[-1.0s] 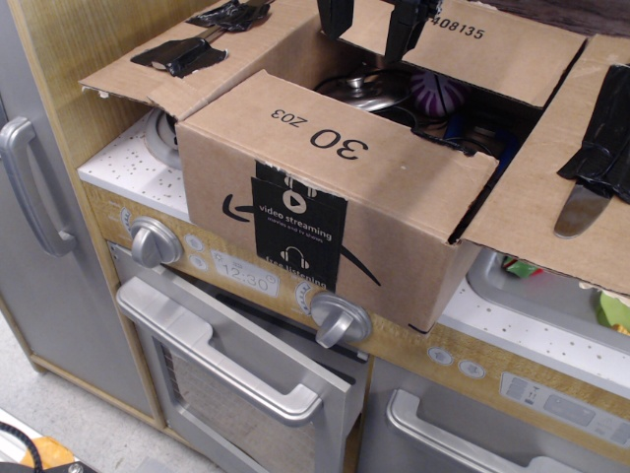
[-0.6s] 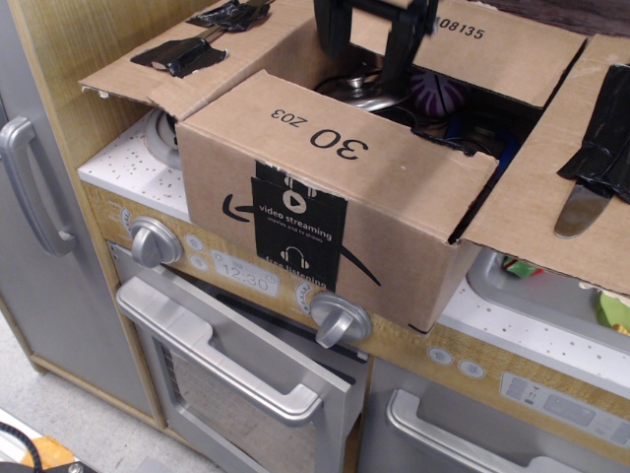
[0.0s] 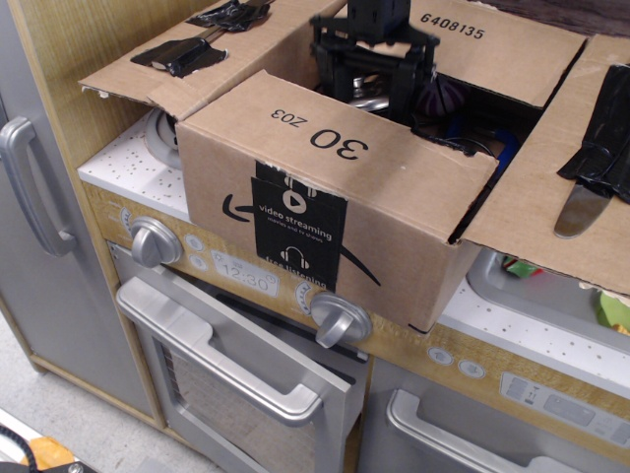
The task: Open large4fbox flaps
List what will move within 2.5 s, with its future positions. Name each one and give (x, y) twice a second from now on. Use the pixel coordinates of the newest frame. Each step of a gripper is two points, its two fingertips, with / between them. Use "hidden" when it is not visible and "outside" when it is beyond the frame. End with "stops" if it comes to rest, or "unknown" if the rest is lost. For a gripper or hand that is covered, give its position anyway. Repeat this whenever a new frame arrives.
cardboard box flap: (333, 152) (334, 148) (341, 131) (340, 115) (323, 109) (272, 196)
black robot gripper: (343, 118)/(397, 141) (338, 127)/(391, 150) (338, 114)/(392, 136) (310, 76)/(369, 96) (254, 55)/(319, 75) (169, 132)/(243, 151)

